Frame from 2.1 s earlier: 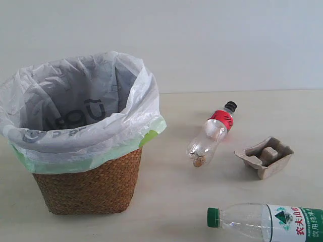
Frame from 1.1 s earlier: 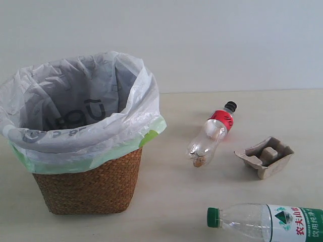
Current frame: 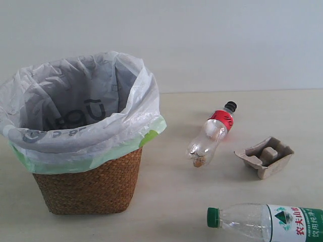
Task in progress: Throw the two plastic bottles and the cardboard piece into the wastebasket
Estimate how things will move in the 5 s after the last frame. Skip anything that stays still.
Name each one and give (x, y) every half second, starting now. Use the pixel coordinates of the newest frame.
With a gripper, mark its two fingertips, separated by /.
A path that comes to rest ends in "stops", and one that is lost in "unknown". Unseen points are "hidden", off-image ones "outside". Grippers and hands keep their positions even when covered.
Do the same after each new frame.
brown cardboard tray piece: (264, 157) (264, 157) (264, 157) (264, 157) (267, 158) (269, 156) (269, 142) (271, 66) (246, 17) (198, 35) (216, 38)
robot's right gripper: outside (315, 82)/outside (283, 134)/(322, 125) (262, 147)/(293, 134) (269, 152)/(299, 136) (272, 157)/(290, 148) (271, 145)/(290, 137) (284, 43)/(311, 37) (224, 14)/(250, 16) (205, 36)/(230, 31) (225, 50)/(253, 50)

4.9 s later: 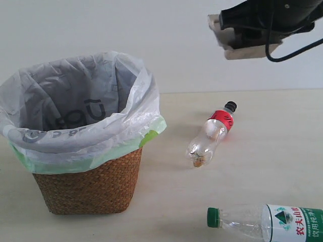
brown cardboard tray piece: (244, 37) (102, 44) hidden hidden hidden hidden hidden hidden hidden hidden hidden
green-capped water bottle: (274, 223) (274, 223) (274, 223) (274, 223) (274, 223) (276, 180) (272, 92) (248, 65) (246, 75) (176, 93) (107, 111)
robot's right gripper: (246, 40)/(276, 36) outside/(132, 23) (117, 33)/(167, 49) (226, 186)/(259, 154) outside/(266, 199) (250, 225)/(258, 199) (235, 84)/(261, 65) outside (281, 37)/(315, 18) (144, 28)/(176, 36) outside

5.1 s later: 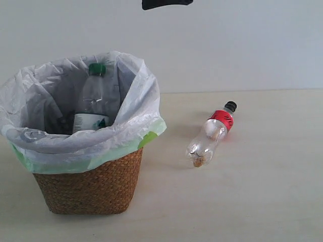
green-capped water bottle: (93, 115) (92, 120) (91, 126) (91, 127) (91, 127) (91, 127) (91, 127) (91, 127) (91, 127) (93, 128) (104, 134)
red-labelled clear cola bottle: (211, 135) (211, 135) (211, 135) (214, 138) (205, 102) (192, 55) (179, 8) (216, 22) (228, 35) (140, 48) (57, 107)
robot's right gripper: outside (219, 58)/(261, 54) (214, 111)/(247, 113) (199, 144)/(225, 150) (201, 101)/(219, 104) (201, 12)/(224, 16) outside (129, 14)/(152, 20) (242, 26)/(269, 18) outside outside/(133, 11)

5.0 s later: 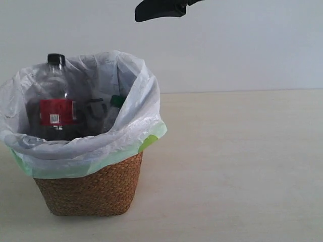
red-labelled clear cola bottle: (57, 107) (81, 121) (86, 124) stops
robot's right gripper: outside/(133, 11) (177, 47)/(180, 47) outside outside outside outside outside outside outside outside outside

